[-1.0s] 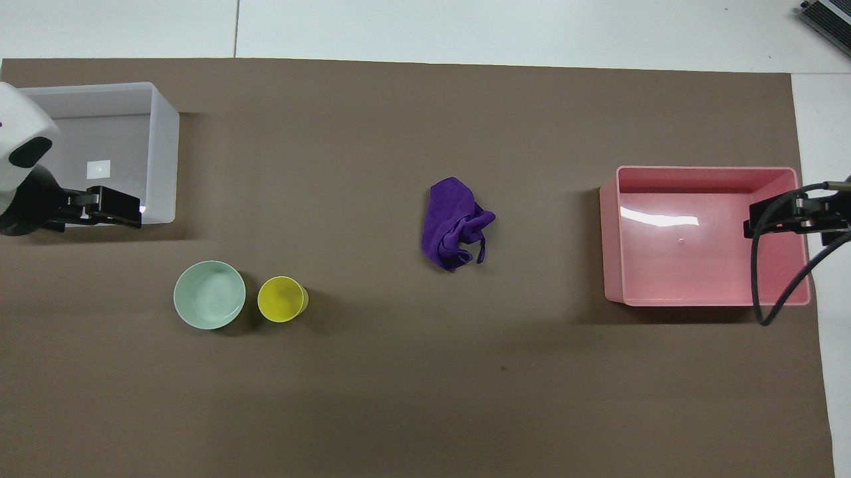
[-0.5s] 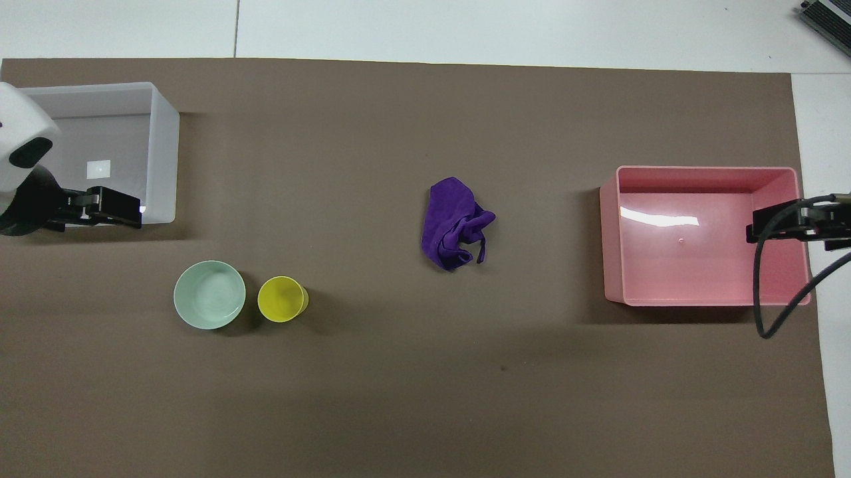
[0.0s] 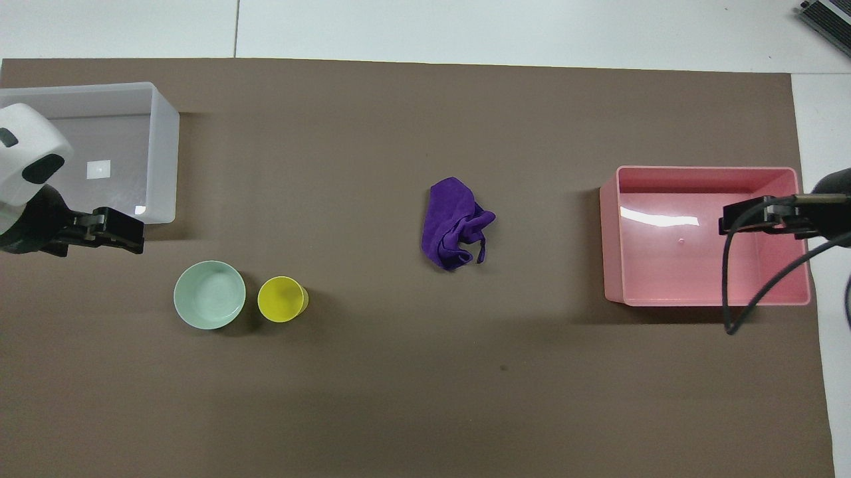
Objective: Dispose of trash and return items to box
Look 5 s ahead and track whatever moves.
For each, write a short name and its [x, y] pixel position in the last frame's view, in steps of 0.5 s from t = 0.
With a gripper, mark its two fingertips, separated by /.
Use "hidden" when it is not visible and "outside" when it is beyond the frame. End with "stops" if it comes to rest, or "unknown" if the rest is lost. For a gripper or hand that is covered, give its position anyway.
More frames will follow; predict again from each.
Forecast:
pale green bowl: [210, 295] [210, 295] [210, 295] [205, 295] [164, 266] [76, 189] [81, 158] [95, 157] stops
purple cloth: [455, 224] [455, 224] [455, 224] [455, 224] [458, 225] [466, 226] [499, 222] [581, 217] [691, 219] [733, 234] [710, 247]
robot's left gripper: [135, 244]/[64, 247] [159, 264]/[98, 267] [204, 301]/[155, 302] [185, 305]/[176, 305] [130, 281]/[128, 281] [23, 201]/[21, 201] [53, 159]/[51, 160] [64, 168]/[58, 170] [70, 141]/[22, 154] [143, 190]/[83, 198] [233, 270]/[179, 274]
robot's right gripper: [795, 230]/[723, 226] [653, 214]/[590, 211] [534, 196]/[482, 194] [476, 205]/[429, 207] [481, 224]/[438, 228] [469, 227]/[458, 228] [495, 216]/[492, 216] [573, 206]/[568, 205] [700, 209]/[695, 208] [756, 218]/[752, 218] [707, 241]/[704, 241]

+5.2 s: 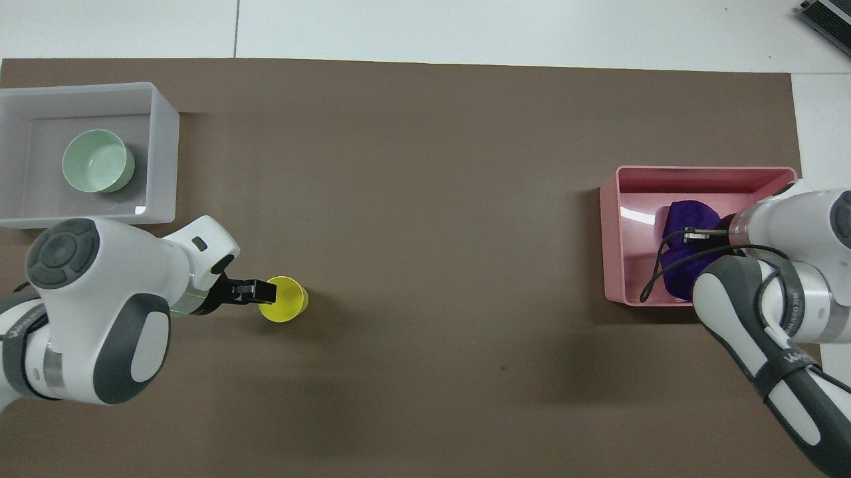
yellow cup: [282, 299] [282, 299] [261, 282] [153, 206] [80, 154] [79, 155] [85, 158] stops
robot's left gripper: [267, 295]/[217, 296] [271, 297]/[251, 298] [243, 284]/[241, 284] [93, 201]/[91, 202] [47, 158]/[45, 159] [60, 162]/[58, 163] [70, 144]/[36, 161] [45, 140]/outside [100, 186]/[31, 191] [111, 216]/[42, 214] [105, 219]/[34, 216]
robot's right gripper: [699, 242]/[692, 241] [707, 231]/[660, 228] [714, 204]/[656, 199] [773, 223]/[704, 216] [831, 236]/[752, 228] [825, 234]/[747, 226] [824, 236]/[746, 228] stops

